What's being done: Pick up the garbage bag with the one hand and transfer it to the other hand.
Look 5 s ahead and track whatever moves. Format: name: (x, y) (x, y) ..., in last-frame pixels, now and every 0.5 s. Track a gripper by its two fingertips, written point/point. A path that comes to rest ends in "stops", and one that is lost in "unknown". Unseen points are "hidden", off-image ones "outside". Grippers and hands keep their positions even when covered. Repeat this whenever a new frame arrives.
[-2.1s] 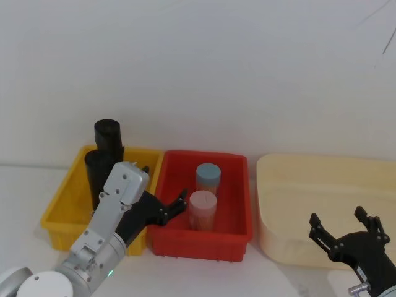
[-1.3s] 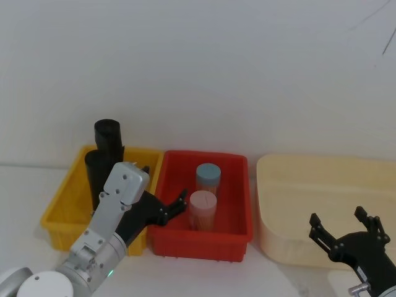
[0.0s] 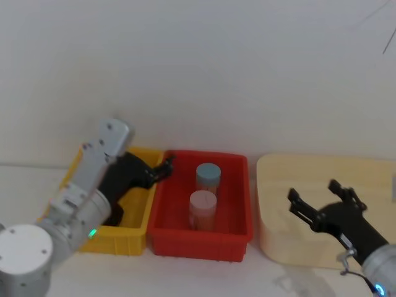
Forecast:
left gripper: (130, 135)/(173, 157) (59, 129)/(103, 155) (48, 141)/(90, 160) (37, 153)/(77, 166) (55, 159)/(88, 177) (71, 162)/(99, 184) (81, 162)/(107, 184) (90, 163)/(116, 185) (91, 164)/(118, 185) (90, 164)/(118, 185) (92, 166)/(114, 183)
right gripper: (291, 192)/(332, 183) (247, 173)/(284, 162) (225, 178)/(262, 166) (203, 183)/(240, 169) (197, 191)/(233, 175) (193, 196)/(228, 179) (192, 196)/(227, 180) (192, 199)/(225, 184) (190, 202)/(223, 187) (189, 204)/(220, 189) (191, 204)/(218, 190)

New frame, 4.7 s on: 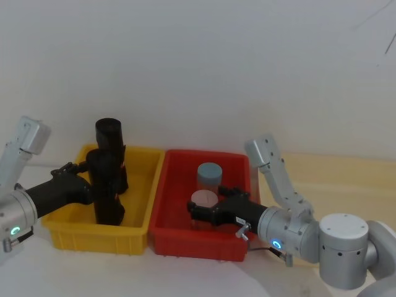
black garbage bag roll: (105, 187) (103, 187) (101, 186) (103, 178) (123, 147) (173, 112) (252, 125) (295, 136) (314, 145) (321, 149) (321, 149)
pink-lidded toothpick jar: (203, 211) (205, 210) (207, 210) (209, 199) (230, 165) (277, 129) (346, 131) (373, 157) (371, 199) (371, 215) (371, 215)
left gripper: (89, 164)/(117, 185) (94, 167)/(113, 182) (97, 170)/(110, 180) (97, 161)/(110, 172) (113, 129)/(128, 141) (162, 93)/(178, 106) (243, 105)/(258, 117) (287, 115)/(302, 127) (308, 123)/(321, 135) (315, 127)/(328, 139) (315, 127)/(327, 139)
right gripper: (189, 205)/(220, 189) (192, 204)/(216, 191) (193, 204)/(214, 191) (196, 192)/(217, 181) (217, 158)/(241, 147) (266, 122)/(294, 112) (334, 122)/(363, 113) (370, 127)/(393, 120) (386, 136)/(395, 129) (381, 154)/(395, 144) (363, 178)/(395, 162)

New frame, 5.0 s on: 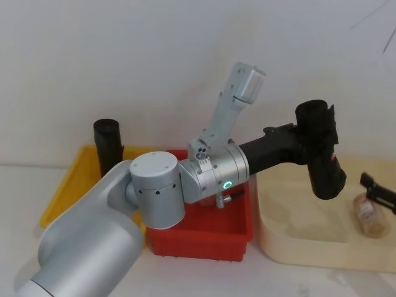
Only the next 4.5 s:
black garbage bag roll: (321, 149) (321, 149) (321, 149) (321, 149) (321, 149) (321, 149) (319, 151) (317, 151) (320, 142) (321, 159)
left gripper: (315, 127)/(327, 139) (316, 127)/(328, 139) (316, 127)/(328, 139) (316, 127)/(328, 139) (316, 127)/(328, 139) (316, 127)/(328, 139) (316, 127)/(329, 140) (312, 126)/(331, 142) (307, 124)/(334, 146) (305, 124)/(335, 147)
right gripper: (363, 178)/(395, 162) (354, 205)/(389, 179) (343, 201)/(377, 174) (332, 197)/(366, 169) (319, 191)/(353, 164) (302, 179)/(337, 156) (304, 171)/(330, 161) (302, 171)/(329, 161) (307, 159)/(332, 149) (309, 146)/(338, 131)

